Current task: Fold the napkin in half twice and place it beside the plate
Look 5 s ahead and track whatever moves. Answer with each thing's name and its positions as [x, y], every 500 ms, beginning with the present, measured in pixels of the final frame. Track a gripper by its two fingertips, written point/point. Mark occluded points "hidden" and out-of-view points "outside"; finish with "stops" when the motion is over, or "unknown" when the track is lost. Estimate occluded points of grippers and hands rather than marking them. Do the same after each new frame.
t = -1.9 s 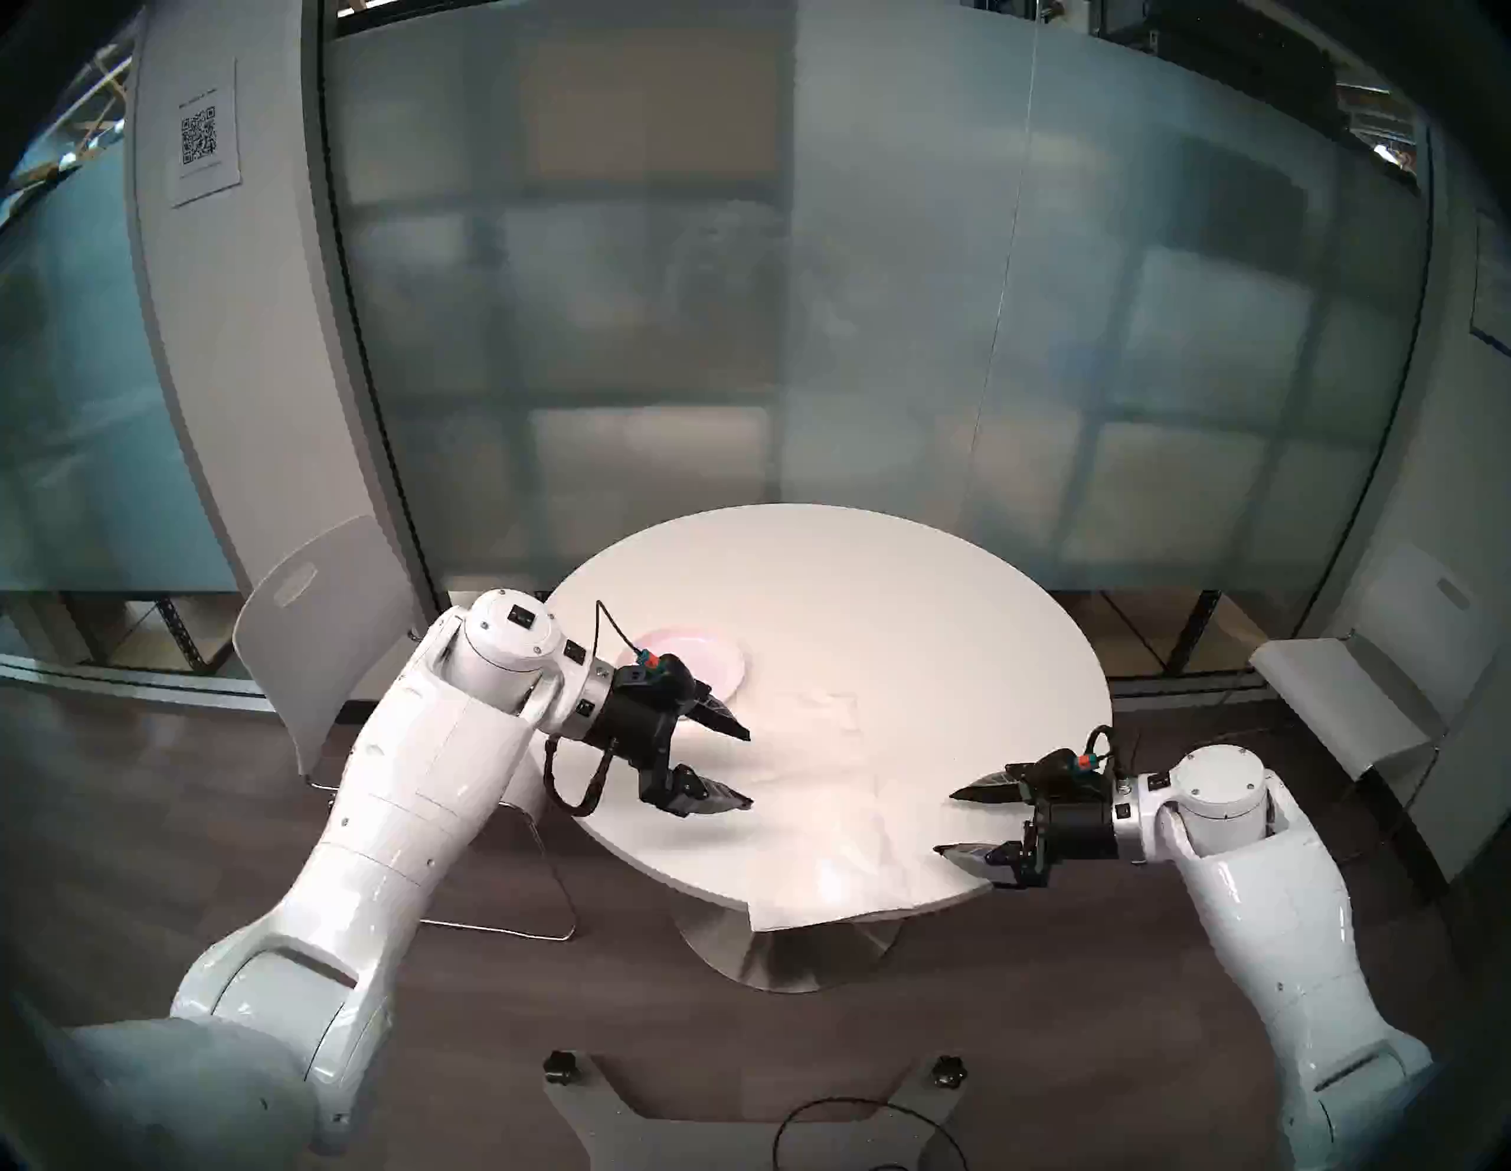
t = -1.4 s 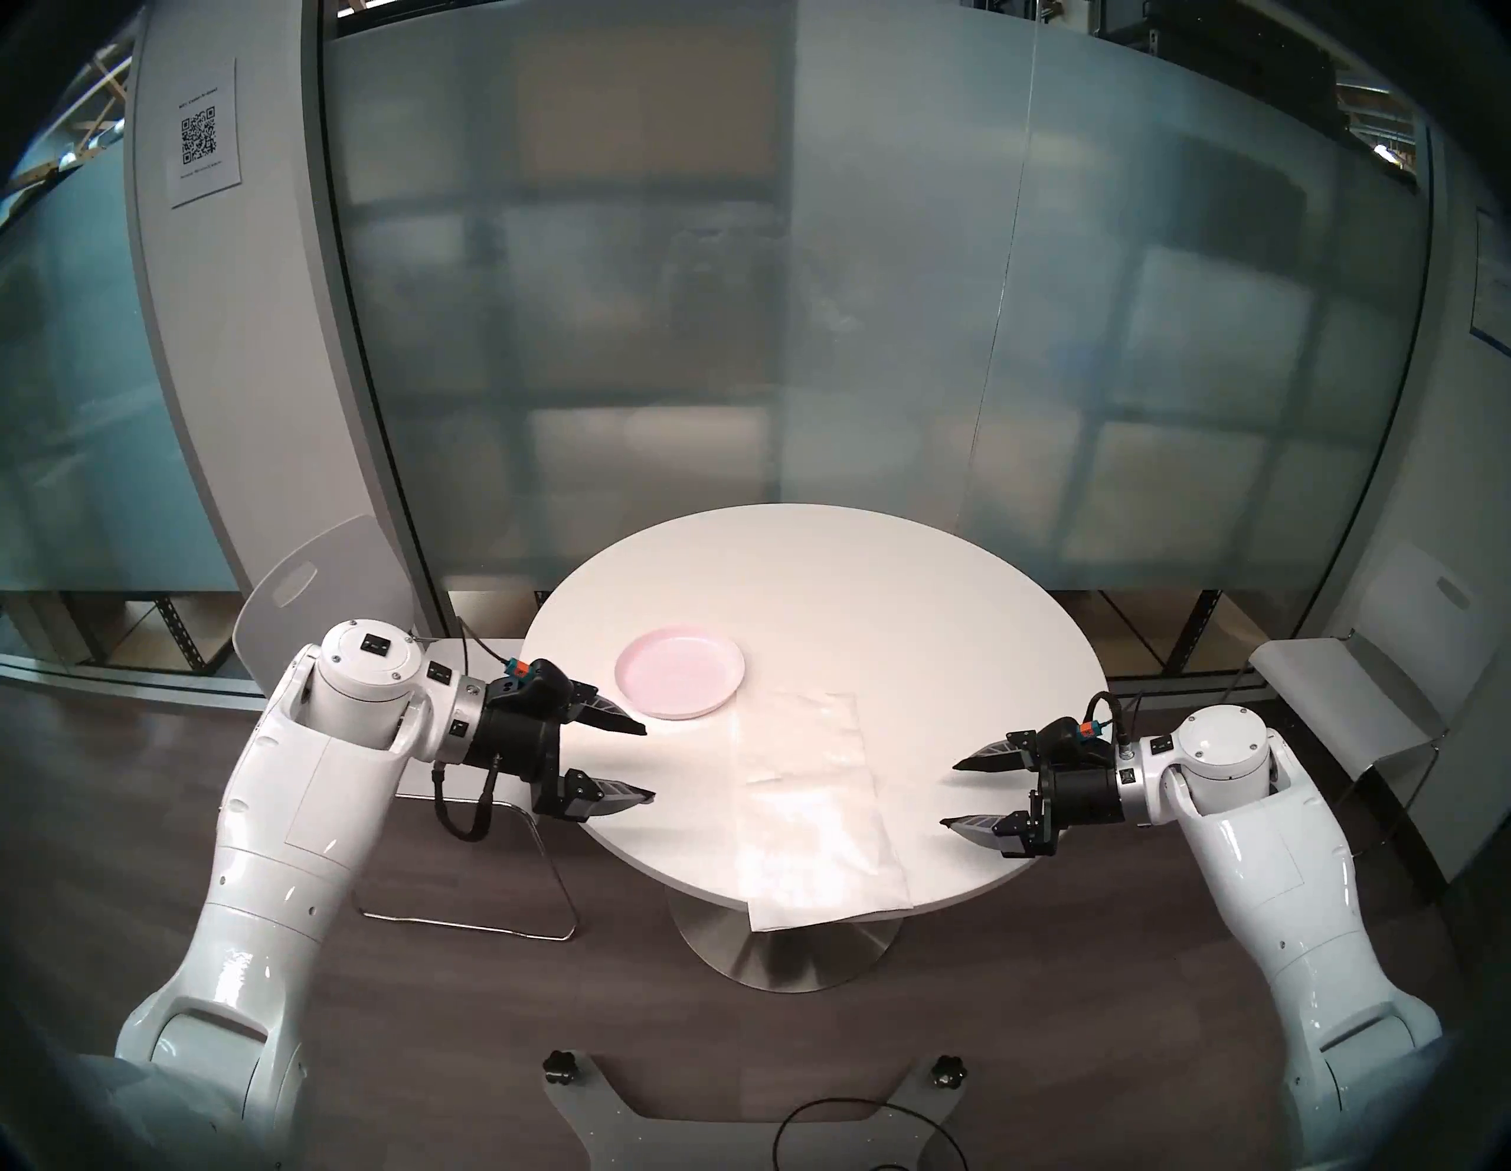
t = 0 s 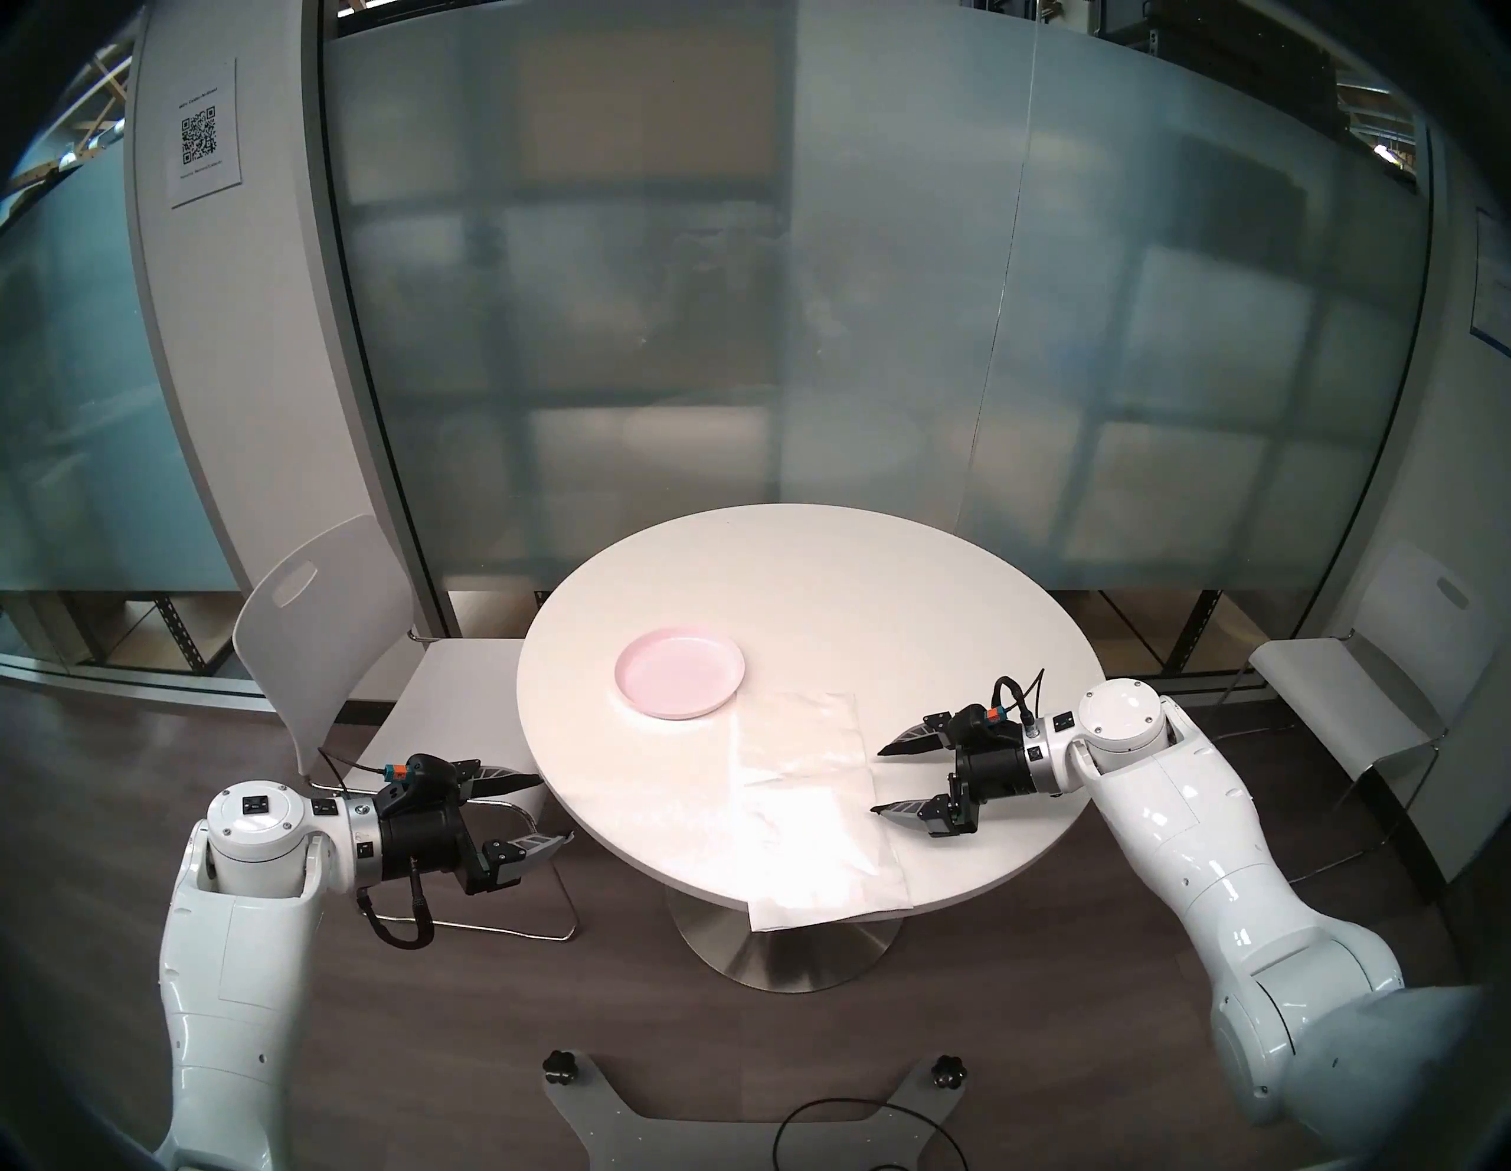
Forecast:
robot's right gripper: [883, 754]/[877, 808] [871, 747]/[865, 798] [860, 758]/[857, 791] [857, 755]/[854, 788] [858, 760]/[854, 793] [857, 767]/[855, 787] [857, 774]/[856, 781] [857, 759]/[857, 761] [868, 757]/[868, 759] [870, 734]/[869, 736] [878, 709]/[878, 711]

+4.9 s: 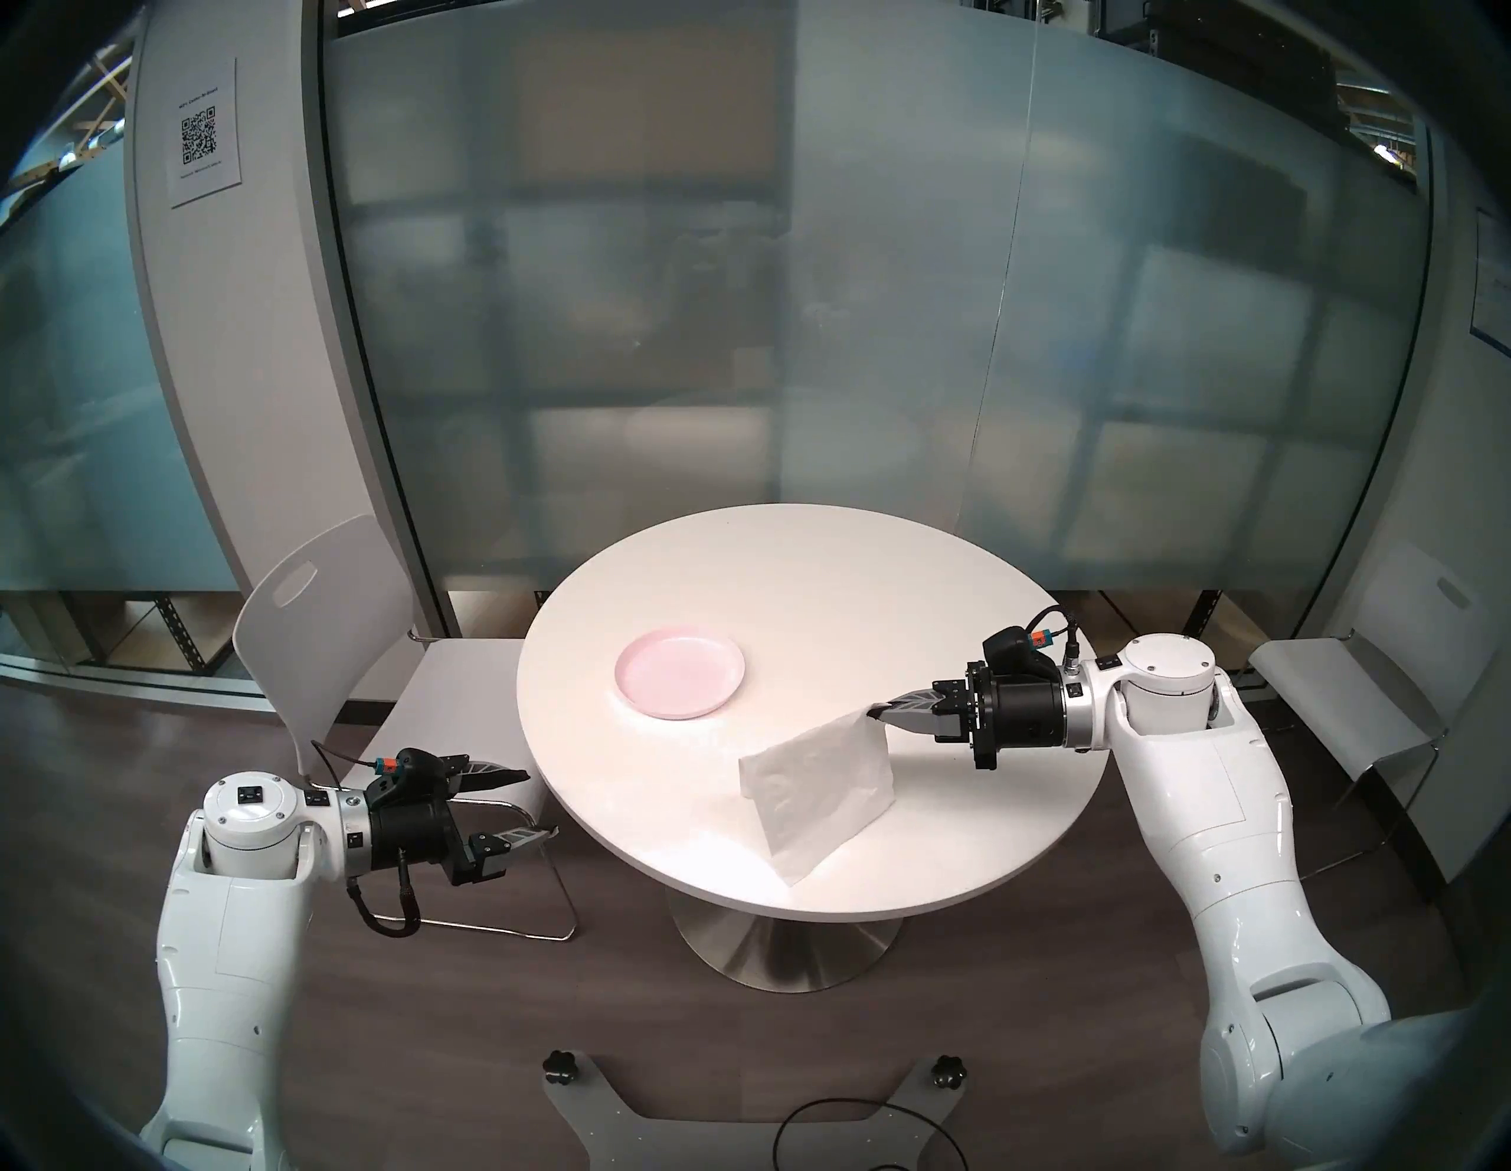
white paper napkin: [819, 789] [859, 758] [900, 754] [944, 760] [984, 779] [982, 815] [958, 835] [942, 829] [936, 813] [934, 795] [933, 777]
robot's left gripper: [526, 775]/[554, 823] [532, 777]/[559, 826] [538, 778]/[565, 827] [556, 779]/[582, 829] [563, 782]/[589, 833] [559, 785]/[585, 835] [546, 783]/[573, 833] [535, 781]/[563, 829] [529, 781]/[557, 830] stops
robot's right gripper: [876, 712]/[876, 714] [890, 677]/[890, 678] [928, 673]/[928, 674] [997, 681]/[997, 682] [1039, 696]/[1038, 697] [1031, 729]/[1031, 731] [989, 746]/[989, 748] [965, 740]/[964, 741] [953, 734]/[952, 735] [949, 726]/[948, 727] [956, 715]/[955, 717]

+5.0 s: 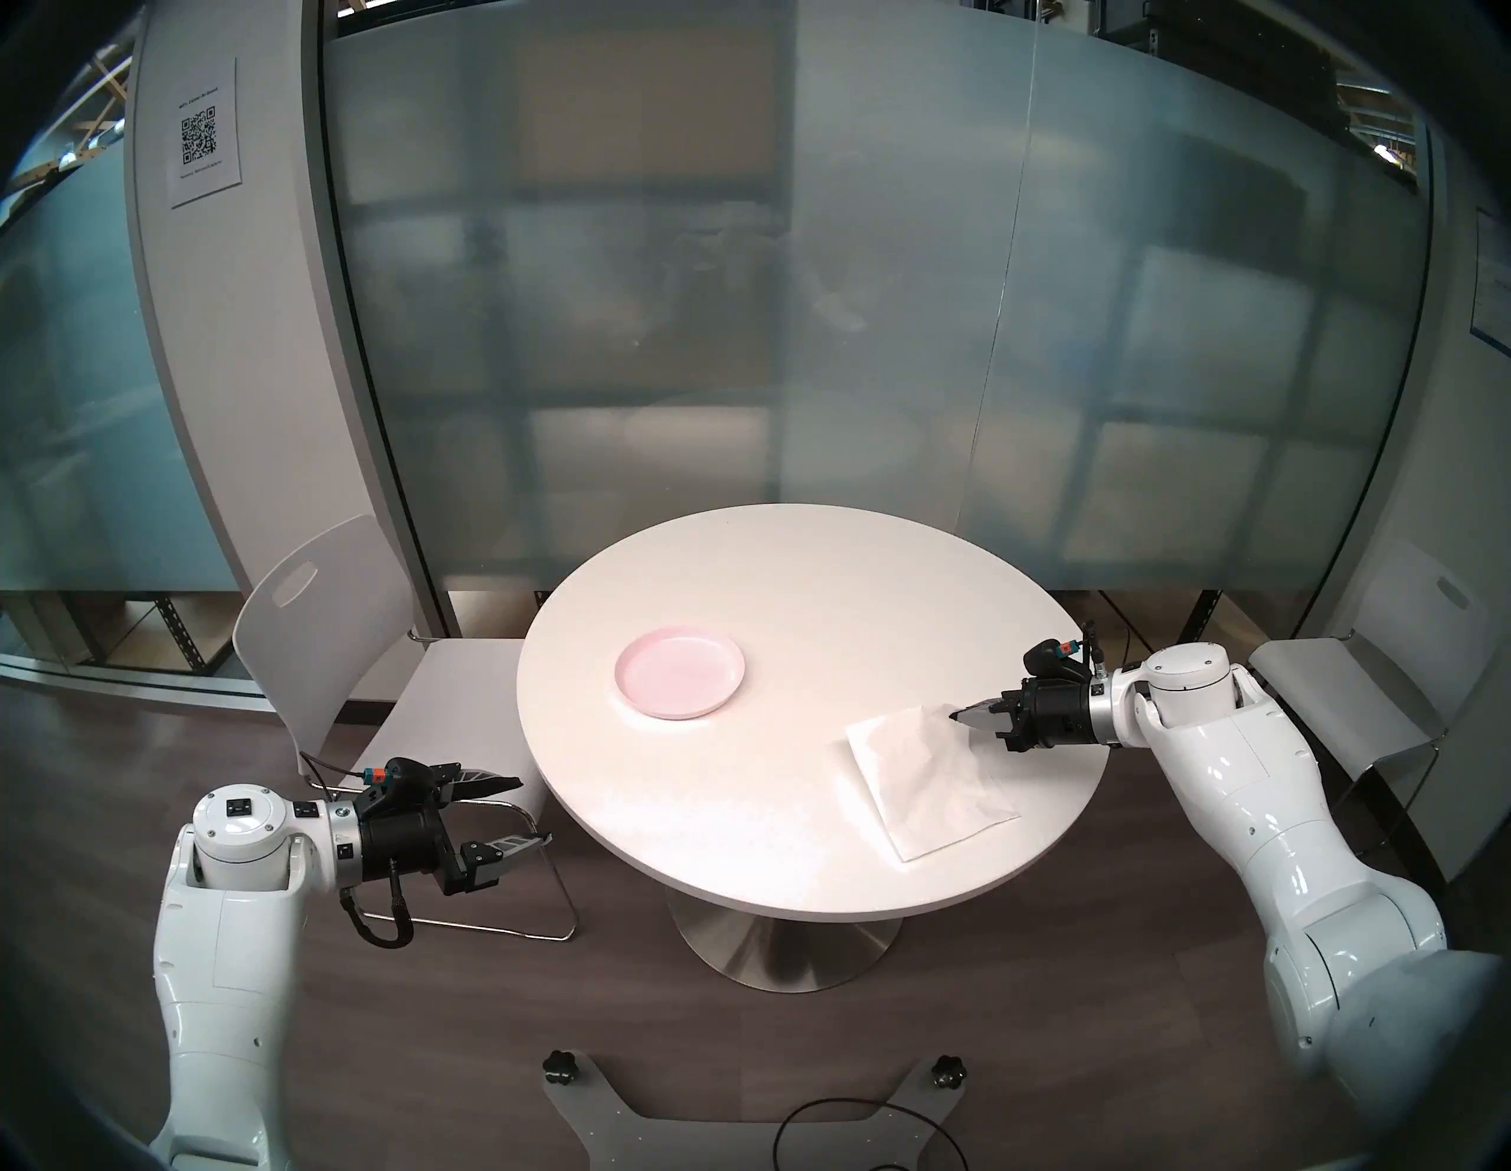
robot's left gripper: [519, 782]/[547, 830] [519, 783]/[547, 830] [518, 785]/[546, 833] [520, 781]/[548, 831] [550, 767]/[578, 820] [622, 742]/[647, 801] [676, 707]/[702, 761] [697, 695]/[723, 744] [686, 689]/[708, 737] [672, 682]/[693, 727] [664, 690]/[682, 731]
robot's right gripper: [956, 715]/[955, 717] [971, 711]/[970, 712] [980, 711]/[975, 716] [994, 700]/[983, 711] [1010, 676]/[982, 708] [1016, 692]/[989, 726] [1030, 708]/[1002, 743] stops

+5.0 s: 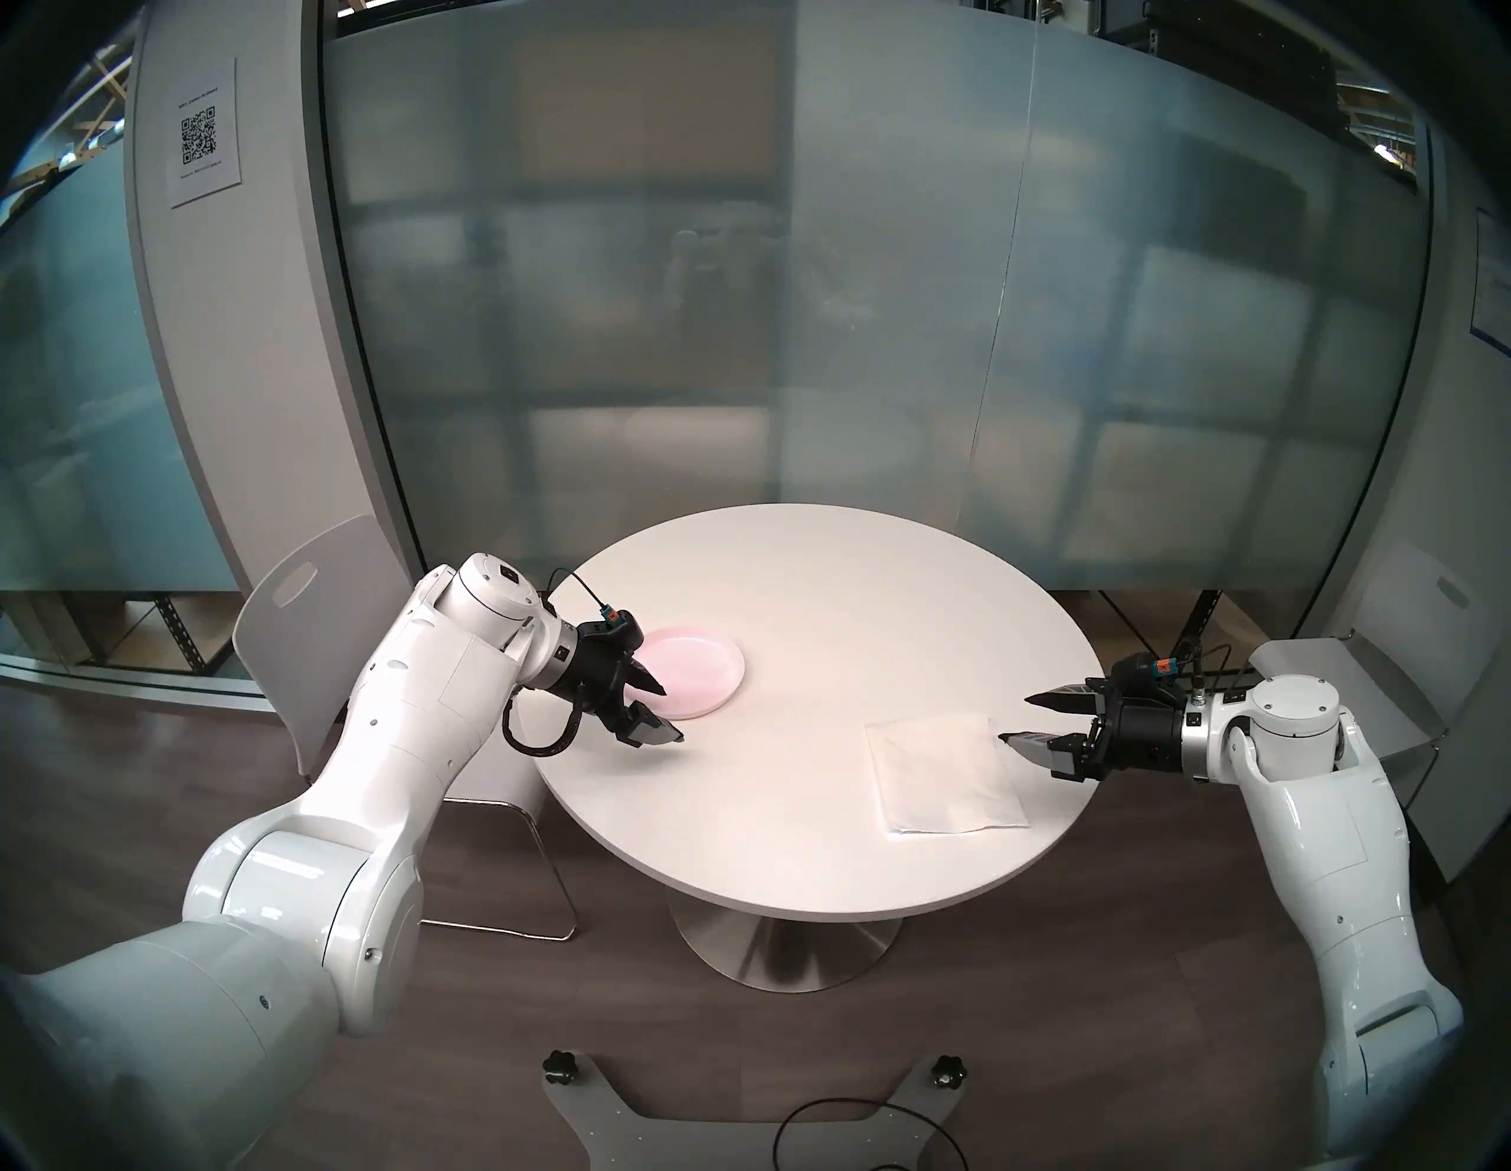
pink plate: [680, 673] [680, 673] [680, 673] [680, 673] [681, 674] [683, 678] [691, 687] [707, 705] [723, 723] stops
robot's left gripper: [664, 690]/[682, 731] [663, 692]/[680, 732] [657, 700]/[673, 739] [655, 699]/[672, 738] [658, 705]/[670, 732] [665, 712]/[670, 727] [676, 727]/[677, 731] [683, 758]/[684, 762] [688, 782]/[687, 787] stops

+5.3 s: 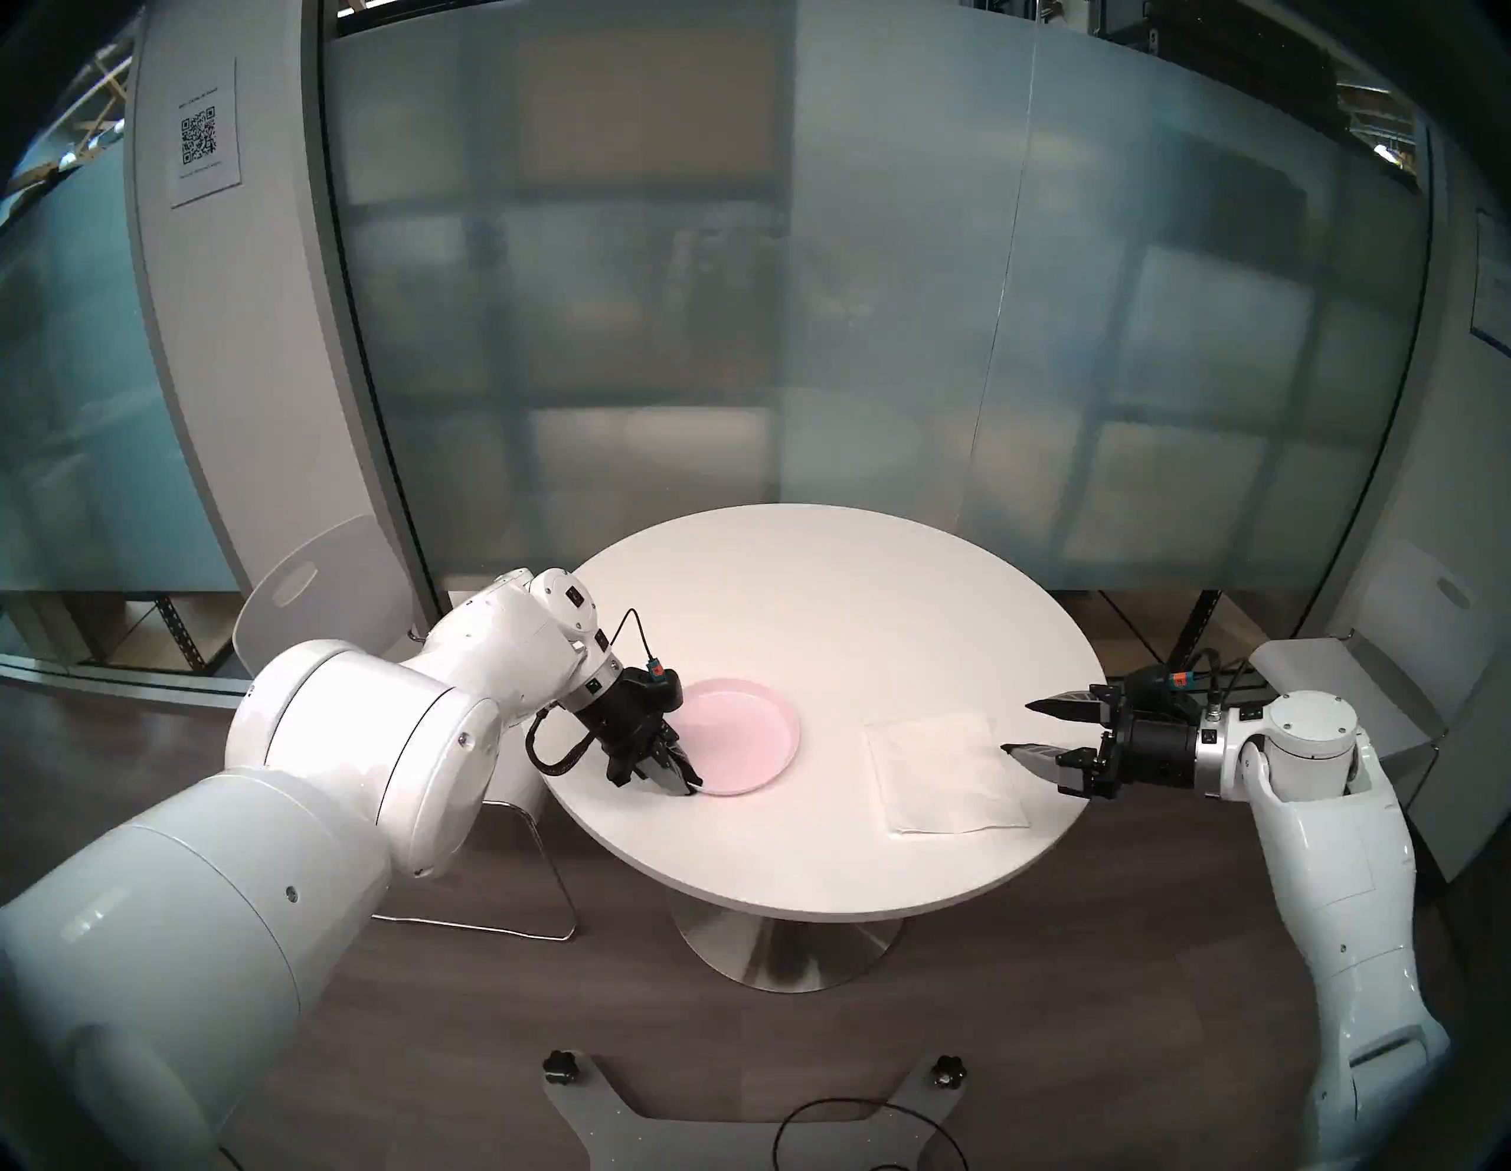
pink plate: [730, 737] [732, 737] [735, 735] [736, 736] [733, 744] [741, 746] [750, 743] [760, 738] [770, 735] [774, 732] [777, 725]
robot's left gripper: [694, 785]/[692, 790] [694, 786]/[693, 791] [698, 776]/[688, 808] [696, 783]/[690, 800] [694, 790]/[692, 797] [699, 790]/[696, 796] [707, 787]/[704, 793] [720, 782]/[717, 789] [733, 778]/[731, 785] [742, 774]/[738, 783] [746, 767]/[739, 786]

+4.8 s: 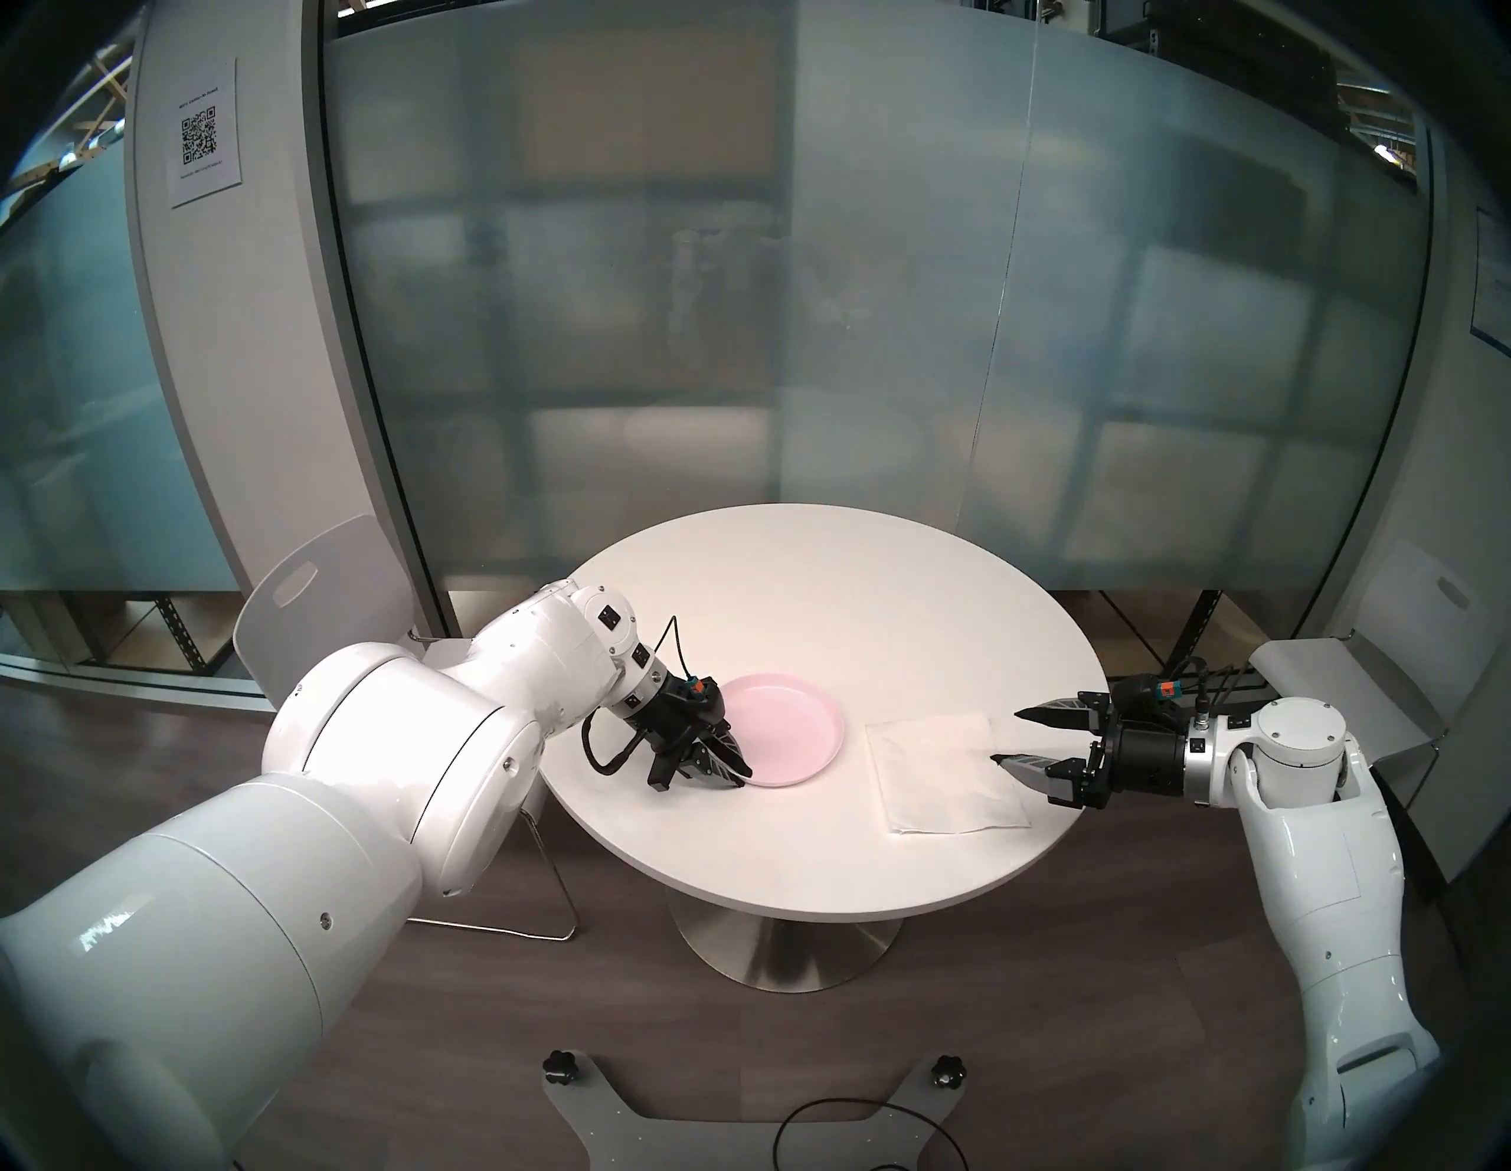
robot's left gripper: [744, 770]/[739, 784] [750, 759]/[741, 784] [749, 753]/[737, 786] [749, 735]/[732, 785] [746, 729]/[729, 782] [745, 726]/[727, 779] [743, 724]/[725, 778] [736, 710]/[719, 768] [684, 685]/[669, 742] [622, 644]/[611, 702] [557, 609]/[552, 668]

